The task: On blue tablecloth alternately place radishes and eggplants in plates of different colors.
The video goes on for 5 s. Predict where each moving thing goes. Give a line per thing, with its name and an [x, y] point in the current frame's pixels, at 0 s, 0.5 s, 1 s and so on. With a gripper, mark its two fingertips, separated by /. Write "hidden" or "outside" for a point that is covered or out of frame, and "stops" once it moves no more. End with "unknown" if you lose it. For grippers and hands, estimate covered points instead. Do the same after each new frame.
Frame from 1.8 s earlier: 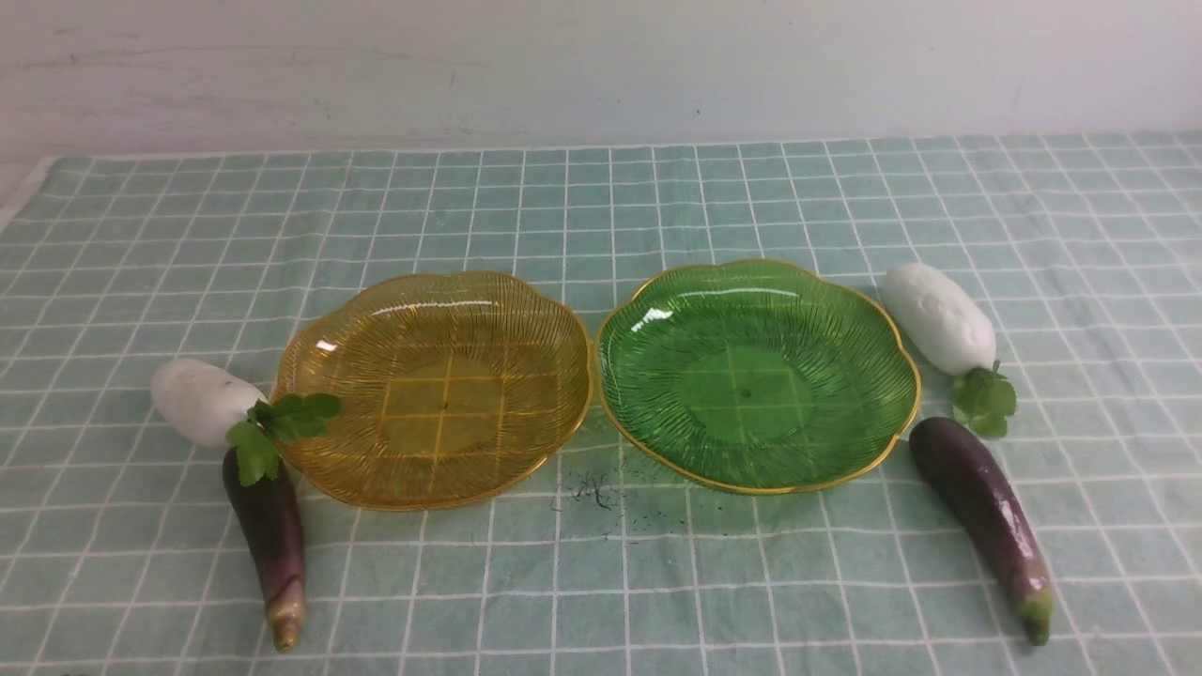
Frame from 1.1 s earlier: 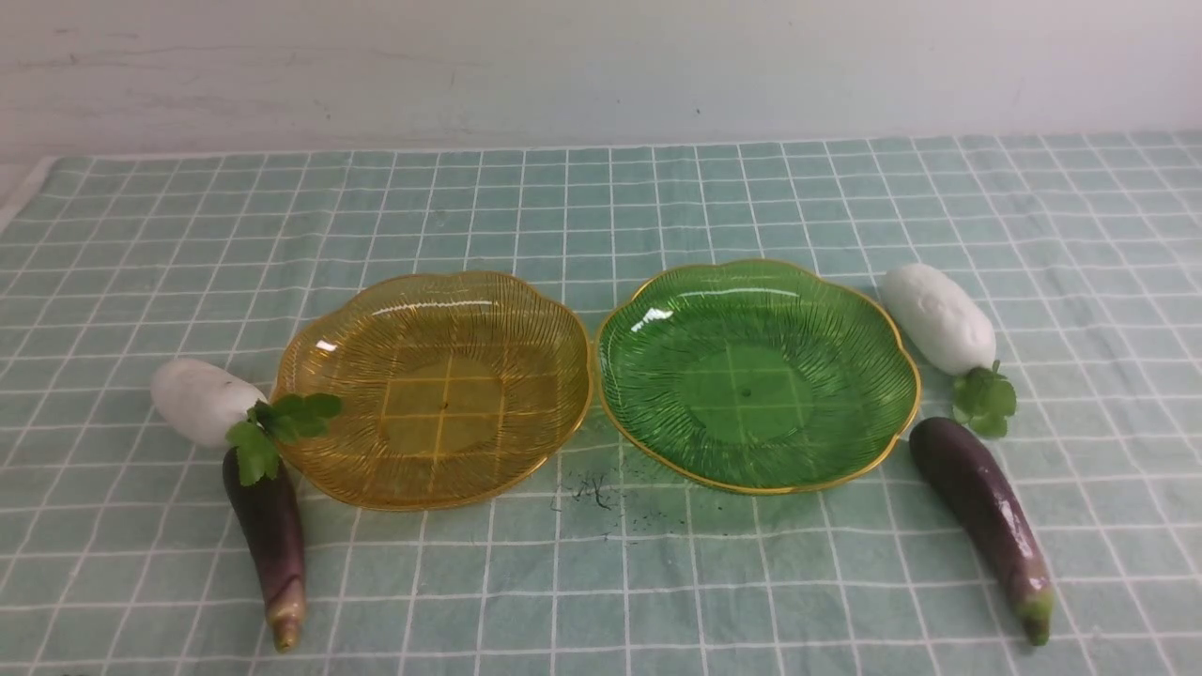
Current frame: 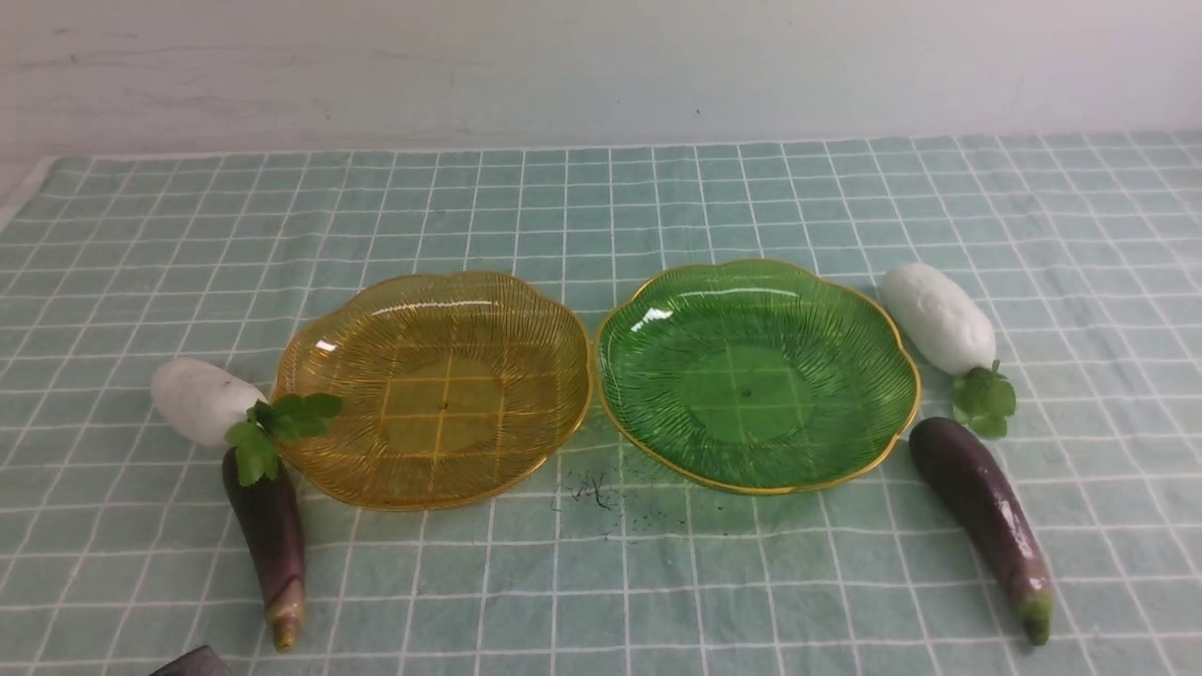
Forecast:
purple eggplant with green stem: [982, 515] [982, 515] [982, 515] [995, 464] [967, 358] [844, 359] [793, 381] [749, 381] stops
white radish with leaves: [950, 340] [950, 340] [950, 340] [950, 340] [950, 340] [950, 340] [950, 340] [950, 340] [949, 340] [968, 323] [842, 232]
robot's left gripper: [217, 671]/[217, 671] outside outside outside outside outside outside outside outside outside outside
robot's right gripper: outside [1116, 546]/[1124, 545] [1008, 530]/[1060, 516] [1007, 575]/[1045, 563] [973, 374]/[1014, 367] [861, 392]/[897, 383] [841, 352]/[915, 334] [927, 281]/[1001, 274] [913, 332]/[983, 326] [933, 339]/[989, 331] [883, 169]/[949, 165]

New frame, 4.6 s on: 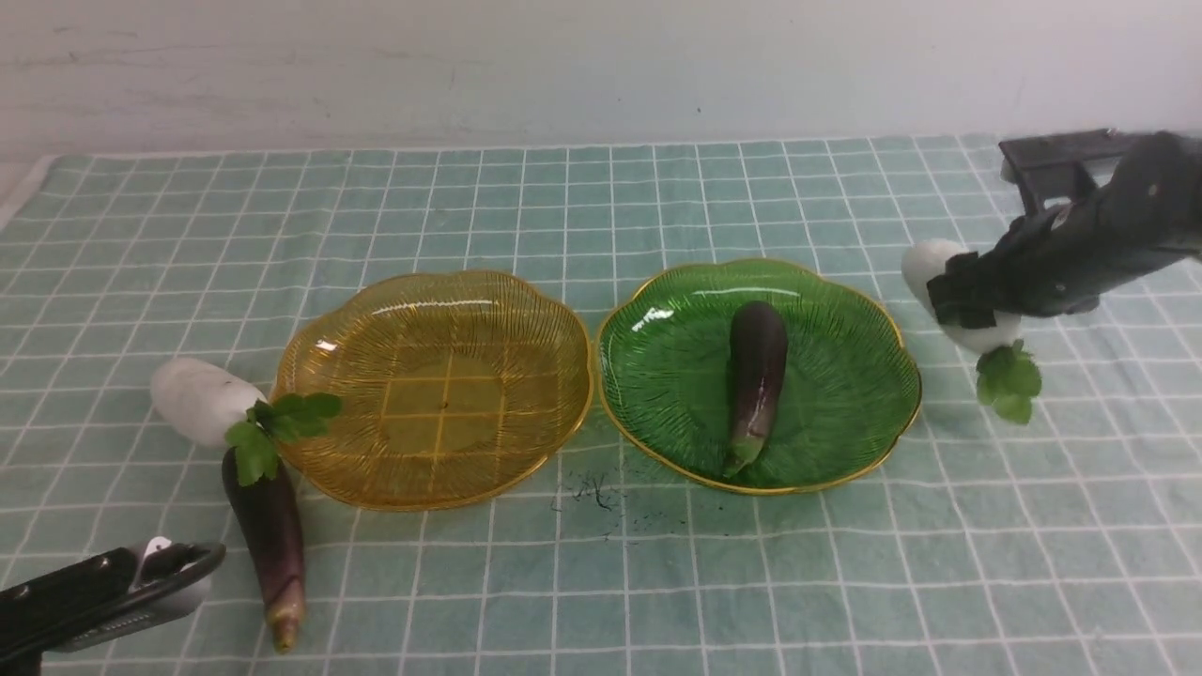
white radish with leaves: [973, 319] [809, 210] [703, 283] [596, 357] [511, 415] stops
purple eggplant with tan stem: [269, 537] [269, 537] [269, 537] [269, 537] [269, 537] [269, 537] [269, 537] [269, 537] [269, 537] [250, 544] [227, 552]
robot's left gripper: outside outside outside outside [144, 618]/[213, 607] [146, 571]/[216, 553] [217, 576]/[279, 556] [187, 439]/[248, 416] [161, 466]/[230, 441] [195, 574]/[267, 555] [236, 599]/[302, 582]
robot's right gripper: [952, 306]/[1010, 296] [781, 212]/[844, 201] [481, 331]/[535, 302] [485, 346]/[546, 304] [692, 257]/[734, 207] [954, 203]/[954, 202] [1136, 445]/[1137, 445] [1139, 496]/[1139, 496] [1131, 495]/[1131, 495] [1127, 475]/[1128, 475] [1126, 473]/[1126, 473]

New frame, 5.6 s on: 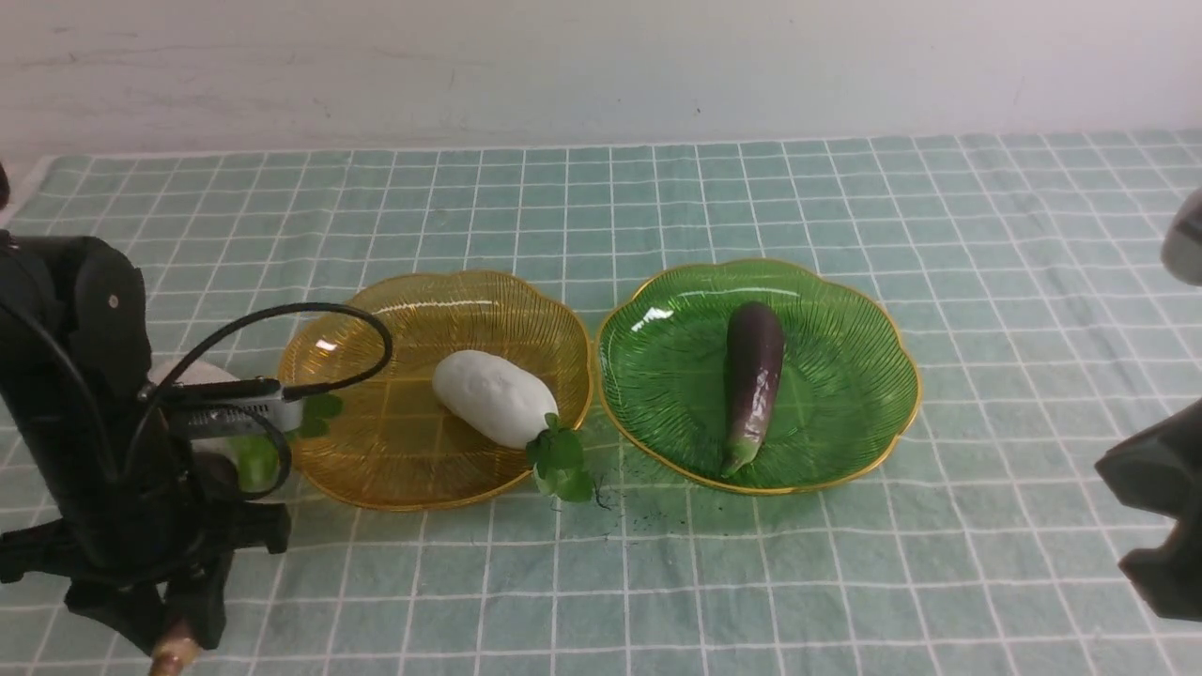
purple eggplant with tan stem: [199, 561] [371, 427] [610, 329] [675, 327] [692, 347] [704, 360] stops
white radish with leaves: [231, 413] [231, 413] [231, 413] [231, 413] [231, 413] [231, 413] [225, 407] [211, 416] [267, 426] [339, 434] [388, 438]
robot's left gripper: [171, 639]/[212, 635] [302, 527]/[340, 519] [628, 393]/[661, 389] [630, 313]/[701, 300] [344, 105]/[345, 104] [120, 368]/[139, 356] [155, 437]/[214, 388] [183, 437]/[230, 396] [184, 296]/[244, 268] [343, 394]/[405, 393] [343, 406]/[412, 405]
robot's right gripper: [1126, 473]/[1126, 473] [1112, 460]/[1112, 460] [1097, 457]/[1097, 457] [1089, 488]/[1089, 488] [1081, 527]/[1081, 527] [1071, 519]/[1071, 519] [1049, 520]/[1049, 520] [1047, 520]/[1047, 520] [1044, 516]/[1044, 516] [1079, 590]/[1079, 590] outside

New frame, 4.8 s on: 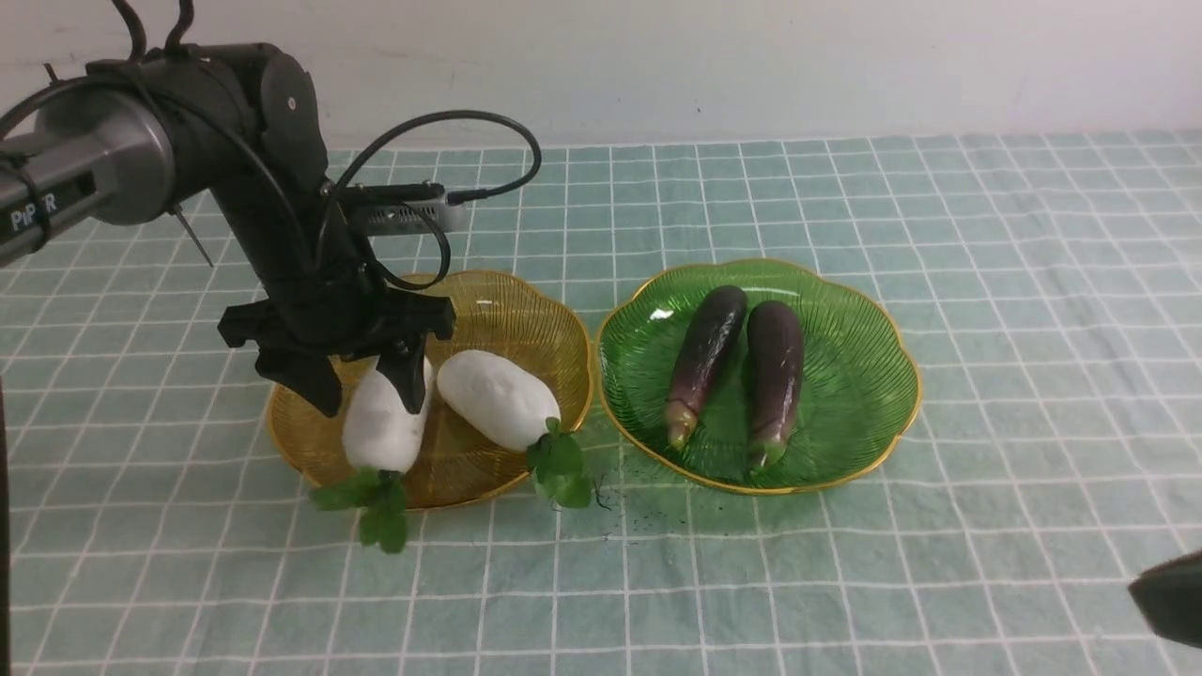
robot's left gripper: [344, 404]/[413, 403] [343, 406]/[411, 405] [374, 403]/[385, 403] [377, 354]/[377, 354] [374, 344]/[374, 344] [263, 152]/[263, 152] [71, 58]/[71, 58] [34, 456]/[34, 456] [0, 523]/[0, 523] [10, 538]/[10, 538] [77, 648]/[77, 648]
robot's right gripper: [1143, 600]/[1143, 600] outside [1169, 556]/[1169, 556] [1167, 563]/[1167, 563] outside outside stops

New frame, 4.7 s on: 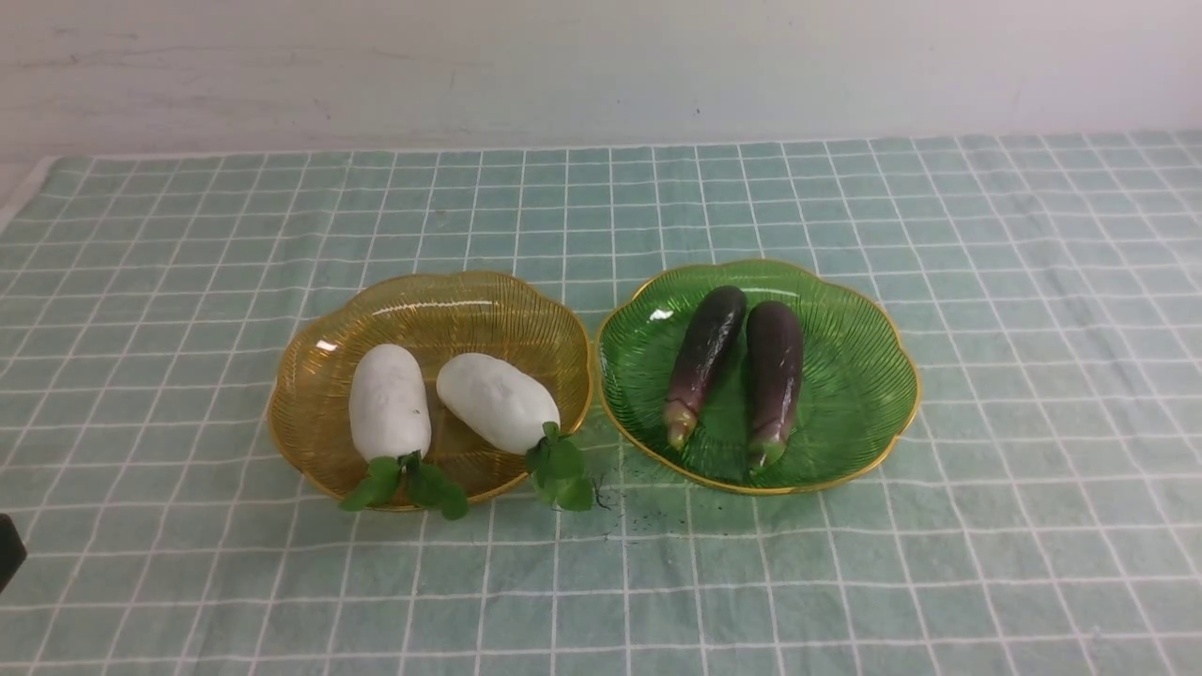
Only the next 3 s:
robot's left gripper: [7, 553]/[7, 553] outside outside stops

